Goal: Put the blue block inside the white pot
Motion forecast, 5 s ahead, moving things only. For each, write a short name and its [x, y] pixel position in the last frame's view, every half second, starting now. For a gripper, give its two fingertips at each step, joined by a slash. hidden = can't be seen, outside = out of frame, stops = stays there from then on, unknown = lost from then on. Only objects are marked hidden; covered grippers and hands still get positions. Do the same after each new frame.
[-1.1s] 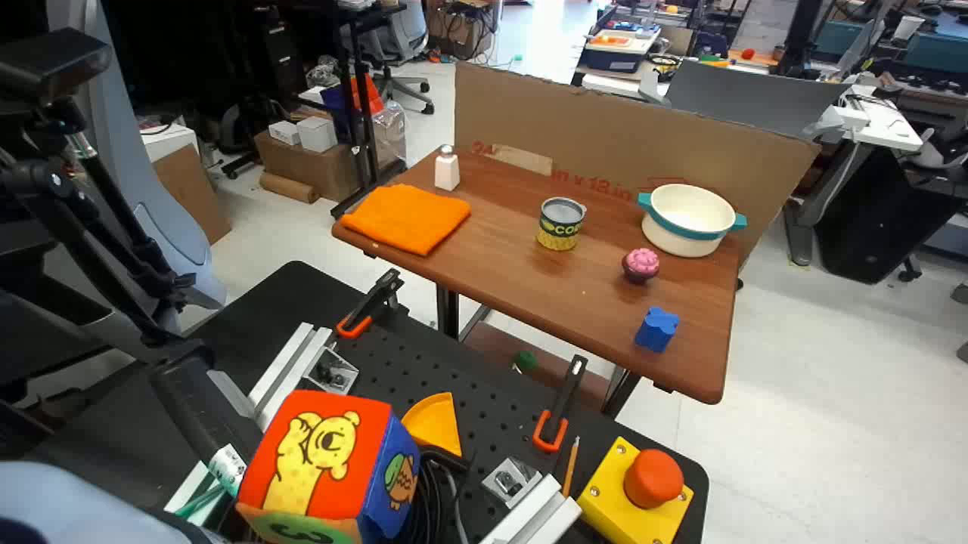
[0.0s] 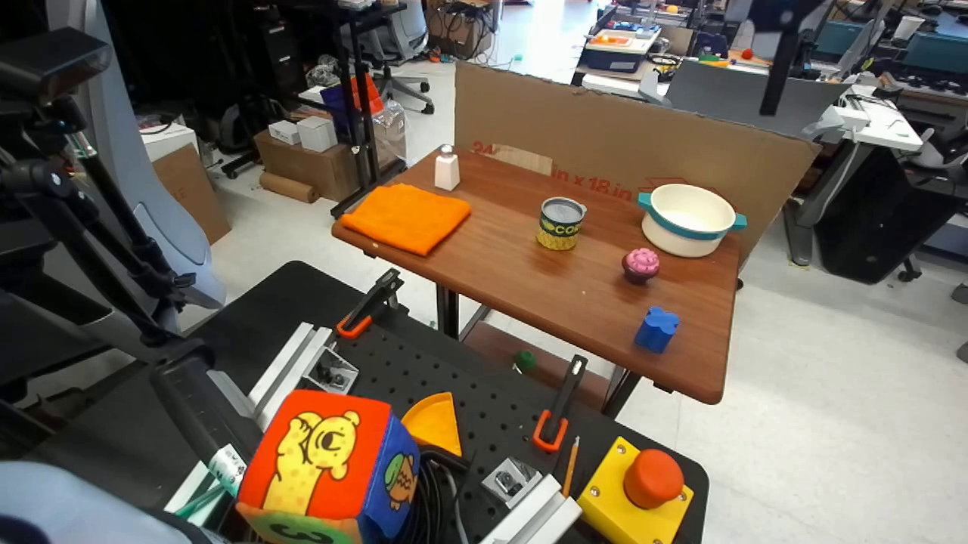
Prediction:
blue block: [656, 329] [656, 329] [656, 329] [656, 329] [656, 329] [652, 319] [655, 256] [679, 141] [696, 113] [699, 157] [685, 193]
gripper: outside/[787, 115] [929, 239]/[770, 232] [855, 292]/[738, 282] [749, 314]/[664, 296] [696, 336]/[627, 317] [664, 333]/[634, 324] [669, 262]/[639, 253] [692, 147]/[662, 139] [706, 123]/[679, 116] [711, 168]/[686, 161] [695, 202]/[671, 194]

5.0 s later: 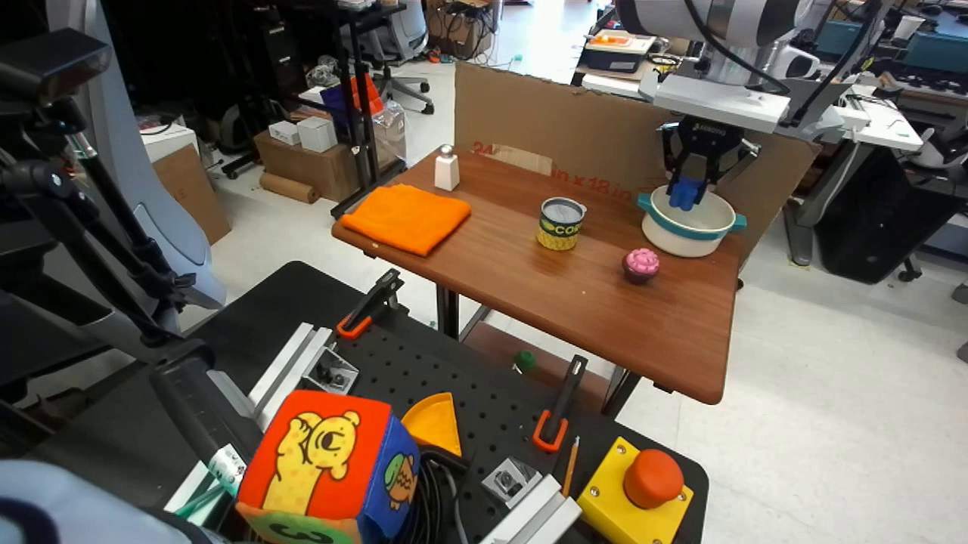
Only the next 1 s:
blue block: [685, 193] [684, 215] [686, 222]
gripper: [695, 202]/[671, 194] [692, 223]/[669, 215] [700, 235]/[667, 224]

